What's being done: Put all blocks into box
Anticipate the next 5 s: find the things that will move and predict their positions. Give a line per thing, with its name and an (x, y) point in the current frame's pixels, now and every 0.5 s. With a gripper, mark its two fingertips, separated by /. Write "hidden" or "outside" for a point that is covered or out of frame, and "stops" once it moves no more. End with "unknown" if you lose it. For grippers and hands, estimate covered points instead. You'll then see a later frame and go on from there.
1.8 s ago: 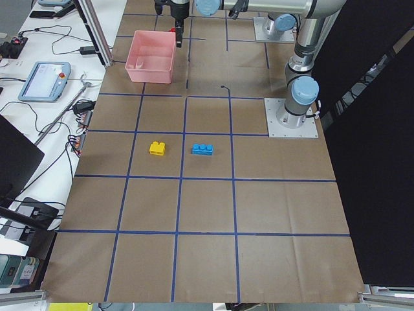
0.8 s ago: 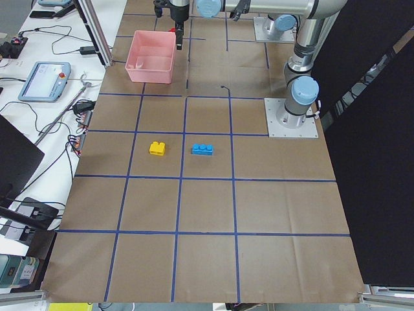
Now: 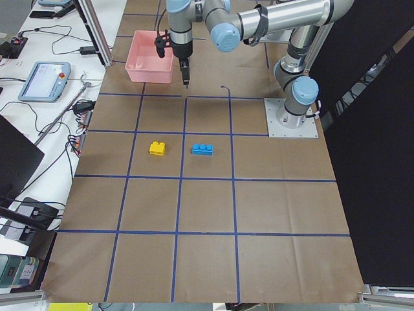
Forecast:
blue block: (202, 150) (202, 150) (202, 150) (202, 150) (193, 142) (183, 134) (171, 117) (154, 85) (153, 69) (157, 64) (157, 64)
robot's left gripper: (186, 85)/(184, 71) (184, 120)/(186, 104) (184, 148)/(189, 132) (195, 156)/(199, 140) (200, 157)/(202, 145) (192, 150)/(194, 144) (162, 115)/(165, 109) (144, 77)/(150, 74) (150, 56)/(155, 53) (145, 58)/(156, 52) (139, 86)/(151, 76)
robot's right gripper: outside outside outside outside outside (199, 3)/outside (201, 5)/outside (201, 5)/outside (200, 3)/outside outside outside

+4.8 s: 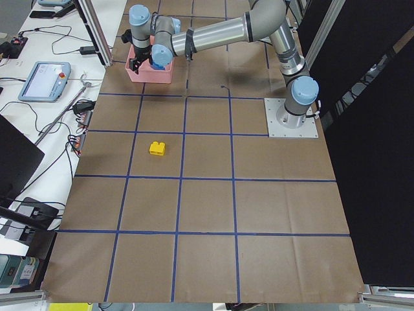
yellow block: (157, 148) (157, 148) (157, 148) (157, 148) (157, 148) (157, 148) (152, 126) (147, 103) (141, 76) (139, 57) (143, 58)
green block: hidden hidden hidden (161, 29) (161, 40) (160, 51) hidden hidden hidden (160, 51) (160, 51)
robot's left gripper: (138, 73)/(151, 64) (145, 114)/(155, 102) (153, 144)/(160, 129) (152, 153)/(159, 139) (155, 156)/(162, 141) (156, 154)/(161, 145) (154, 146)/(159, 137) (149, 113)/(152, 104) (142, 78)/(141, 69) (143, 61)/(141, 53) (149, 60)/(147, 48)
robot's right gripper: outside outside (161, 13)/(163, 7) (160, 45)/(162, 38) (157, 46)/(159, 37) (157, 24)/(160, 15) (164, 10)/(164, 1) (171, 23)/(168, 15) (174, 35)/(170, 27) (173, 37)/(170, 30) (172, 36)/(171, 33)

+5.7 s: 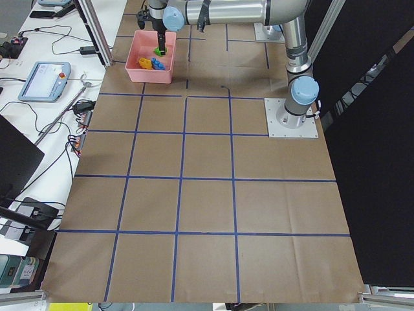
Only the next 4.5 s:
robot's left gripper: (164, 55)/(164, 42) (174, 47)/(174, 33) (181, 43)/(181, 30) (184, 43)/(183, 29) stops
robot's right gripper: (158, 18)/(157, 15) (152, 16)/(152, 13) (153, 40)/(154, 36) (155, 50)/(157, 45) (154, 45)/(157, 36) (156, 44)/(158, 35) (161, 32)/(163, 23) (176, 10)/(178, 1) (193, 0)/outside outside

